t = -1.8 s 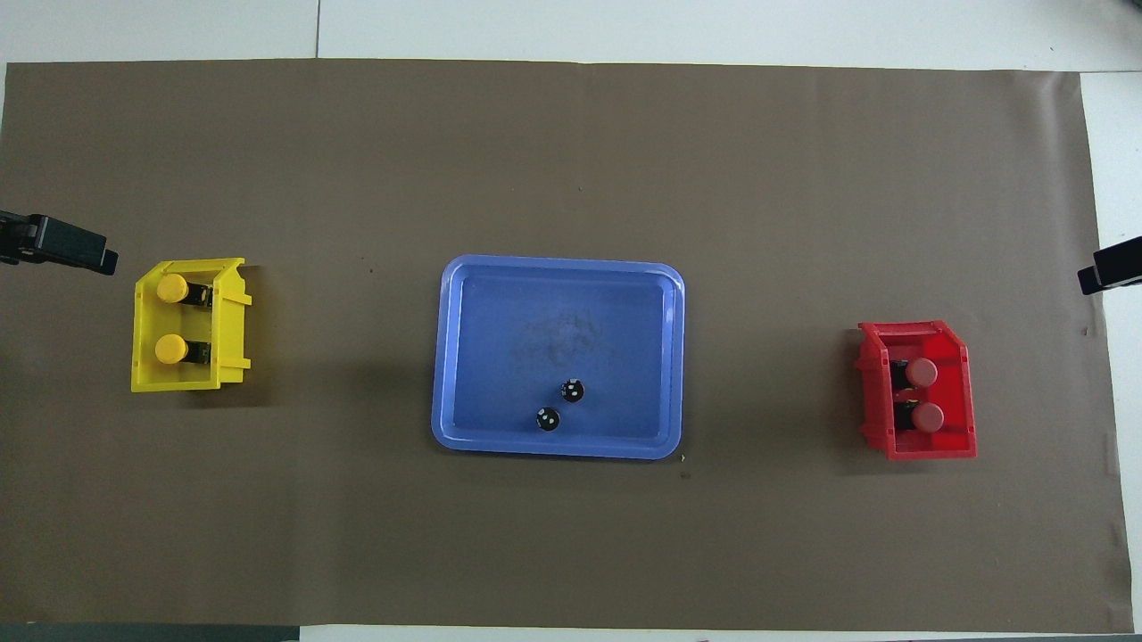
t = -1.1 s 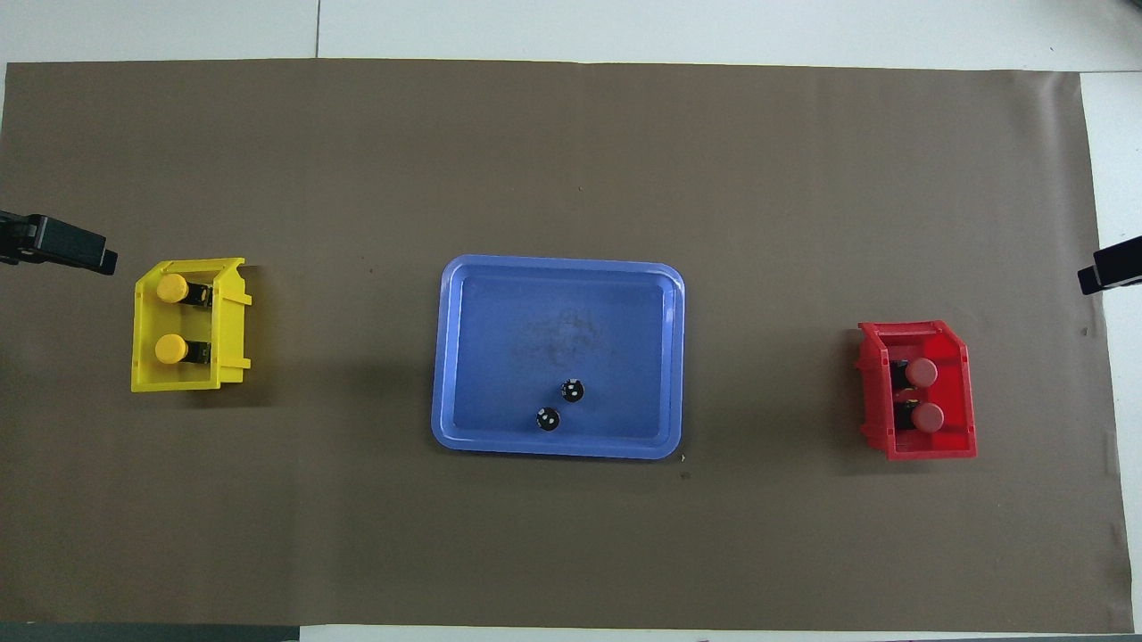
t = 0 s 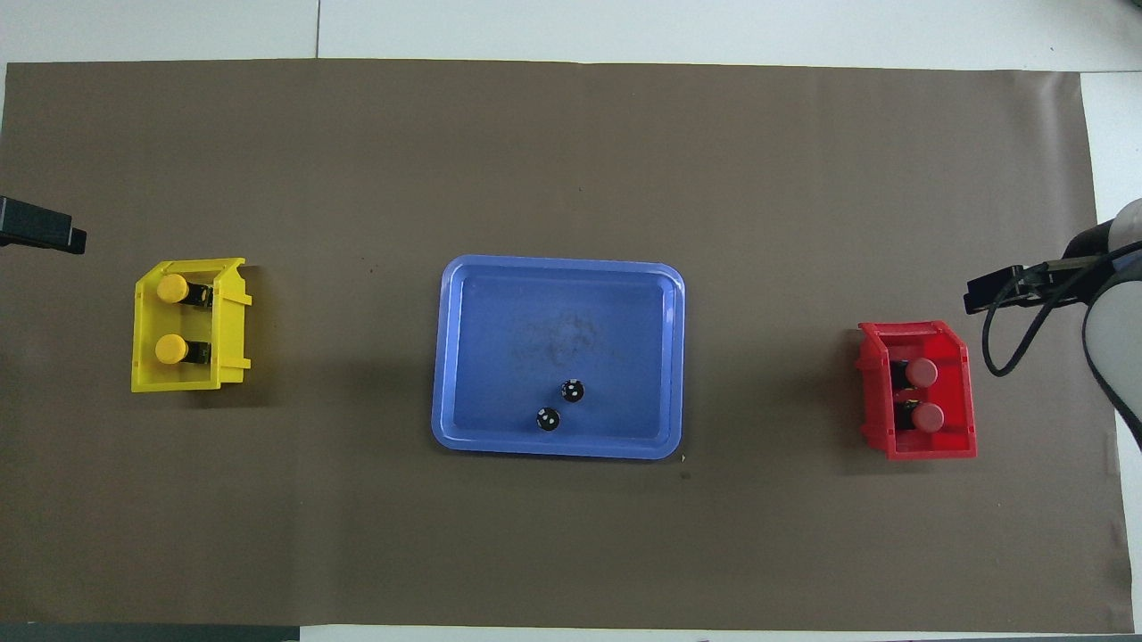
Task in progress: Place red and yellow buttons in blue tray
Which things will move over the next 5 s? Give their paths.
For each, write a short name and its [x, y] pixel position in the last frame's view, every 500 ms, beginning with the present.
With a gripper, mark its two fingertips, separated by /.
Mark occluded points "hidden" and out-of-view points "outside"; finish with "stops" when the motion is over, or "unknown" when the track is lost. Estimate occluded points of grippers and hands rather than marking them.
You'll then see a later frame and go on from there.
yellow push button: [182, 291] [182, 291] [182, 291] [182, 291] [182, 291] [182, 291] [182, 291] [182, 291] [182, 291] [182, 291] [140, 275]
red push button: [915, 373] [915, 373] [915, 373] [915, 373] [915, 373] [925, 360] [911, 309] [742, 284] hidden hidden hidden
robot's left gripper: [70, 239]/outside [77, 238]/outside [89, 243]/outside [92, 247]/outside [91, 249]/outside [93, 253]/[2, 250] [130, 254]/[46, 251] [185, 267]/[134, 266] [187, 278]/[141, 279] [195, 283]/[153, 283] [178, 278]/[148, 279]
robot's right gripper: [1047, 298]/[968, 304] [968, 334]/[913, 338] [945, 355]/[898, 359] [937, 367]/[894, 370] [935, 372]/[899, 375] [939, 362]/[909, 366] [957, 307]/[923, 313] [738, 270]/[703, 271] [619, 299]/[589, 298] [616, 317]/[586, 316] [614, 323]/[584, 323]

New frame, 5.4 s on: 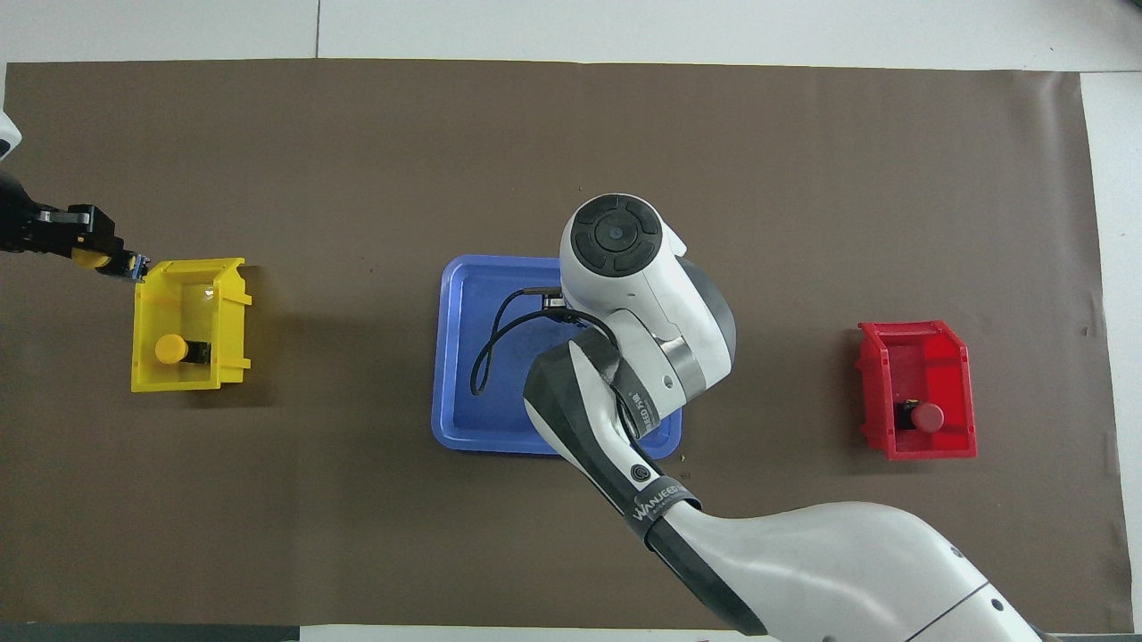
yellow push button: [107, 262] [348, 260] [481, 294] [527, 314] [538, 321] stops
red push button: [921, 417] [921, 417] [921, 417] [921, 417] [921, 417] [921, 417] [921, 417] [926, 406] [885, 346] [779, 317] [662, 300]
robot's left gripper: [112, 245]/[77, 247] [359, 242]/[326, 250] [491, 278]/[462, 285] [545, 305]/[517, 312] [552, 305]/[518, 312] [470, 254]/[401, 265] [295, 238]/[216, 241] [127, 255]/[33, 260] [98, 267]/[0, 270] [100, 268]/[3, 271] [114, 274]/[20, 276]
robot's right gripper: [613, 322]/[581, 321] [710, 283]/[655, 279] [940, 345]/[886, 347] [960, 405]/[913, 411] [953, 414]/[911, 421] [949, 416]/[908, 424] [942, 418]/[909, 423] [943, 411]/[915, 416] [940, 354]/[907, 360] [737, 285]/[704, 286] [668, 295]/[638, 294]

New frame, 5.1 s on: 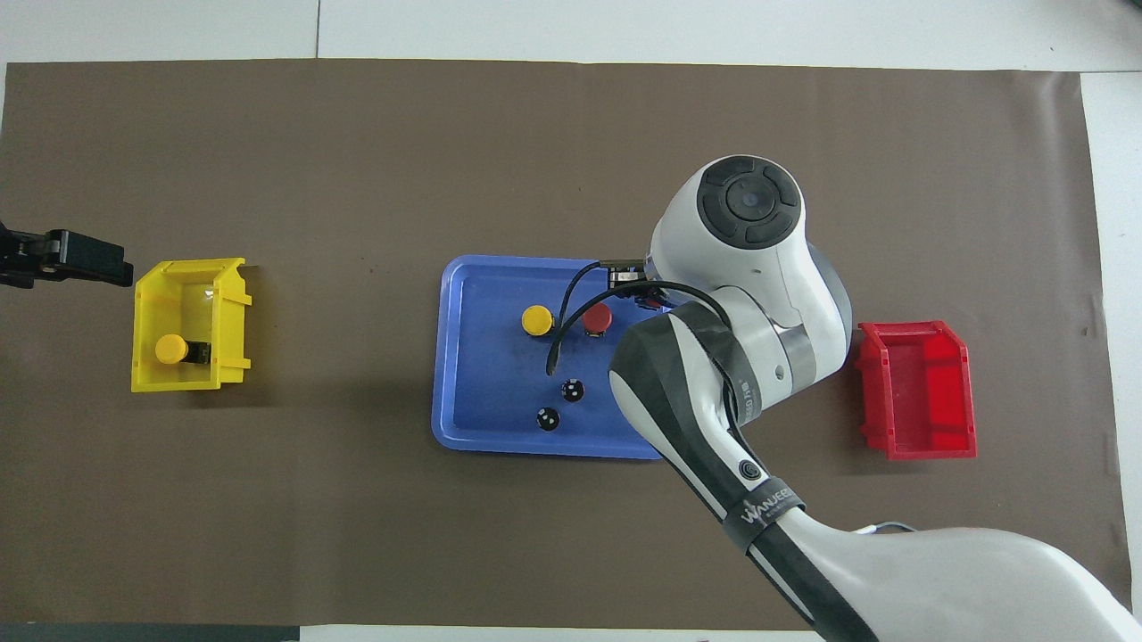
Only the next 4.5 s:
yellow push button: [182, 350] [182, 350] [182, 350] [182, 350] [182, 350] [110, 299] [323, 293] [449, 307] [479, 310] [477, 309]
red push button: [649, 298] [646, 313] [637, 323] stops
robot's left gripper: [119, 273]/[26, 276] [152, 308]/[80, 308] [178, 338]/[127, 338] [187, 339]/[138, 338] [189, 346]/[152, 345] [122, 294]/[87, 293] [318, 274]/[282, 278] [484, 301]/[455, 305] [493, 301]/[458, 305] [458, 287]/[387, 294]
robot's right gripper: [669, 298]/[639, 297] [665, 316]/[636, 314] [652, 330]/[622, 329] [690, 313]/[630, 311] [851, 276]/[769, 268] [1086, 250]/[987, 239] outside/[1090, 260] outside/[1085, 266] outside/[1080, 267] outside/[1072, 268]

